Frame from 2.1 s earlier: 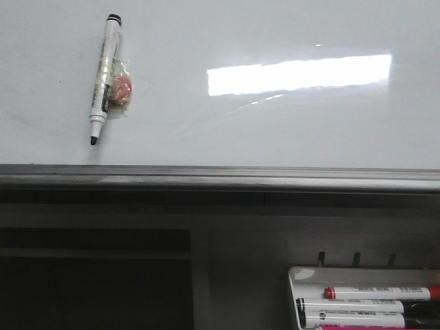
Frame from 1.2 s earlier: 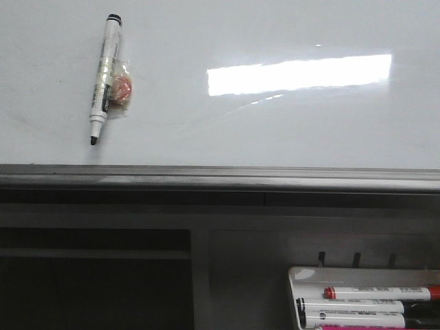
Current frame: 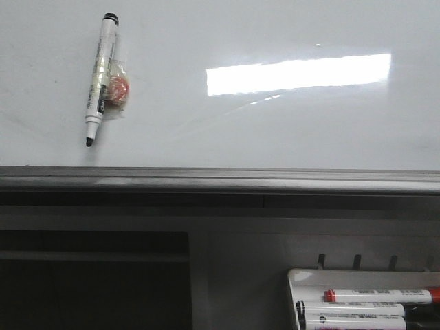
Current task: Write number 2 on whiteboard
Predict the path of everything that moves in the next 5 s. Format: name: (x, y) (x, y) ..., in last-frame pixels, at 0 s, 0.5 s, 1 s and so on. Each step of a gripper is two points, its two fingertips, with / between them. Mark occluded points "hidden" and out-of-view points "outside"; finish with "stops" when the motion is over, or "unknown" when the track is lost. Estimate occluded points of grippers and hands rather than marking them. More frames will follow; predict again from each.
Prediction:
black whiteboard marker with taped red magnet: (102, 78) (105, 78) (106, 78) (112, 64) (121, 5) (84, 0) (76, 0) hidden hidden hidden (269, 49)
black robot gripper: outside (82, 49)/(39, 66) (115, 86)/(78, 92) (127, 108)/(105, 103) (127, 42)/(106, 36) (87, 26)/(69, 21) (81, 38)/(63, 32) outside outside outside (253, 36)/(274, 40)

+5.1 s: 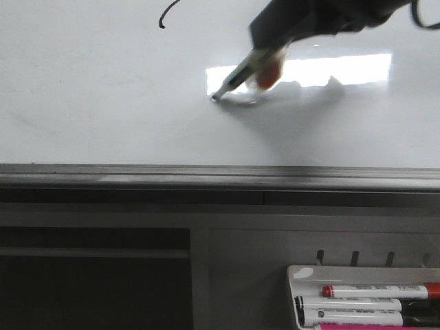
black whiteboard marker with taped red magnet: (269, 49) (292, 54) hidden hidden hidden hidden hidden hidden (104, 0) (107, 3) (111, 7)
black robot gripper: (253, 36)/(274, 40) (274, 41)/(295, 44) outside outside outside outside outside outside (119, 19)/(88, 22) (123, 27)/(92, 30) (129, 40)/(98, 43)

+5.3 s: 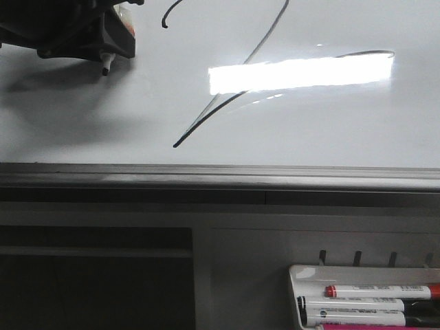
black whiteboard marker with taped red magnet: (113, 10) (108, 18) (107, 18) (107, 18) (107, 18) (108, 18) (109, 18) (110, 18) (108, 18) (106, 18) (104, 18)
black robot gripper: (133, 48)/(102, 51) (155, 40)/(93, 52) outside outside outside outside outside outside outside outside outside

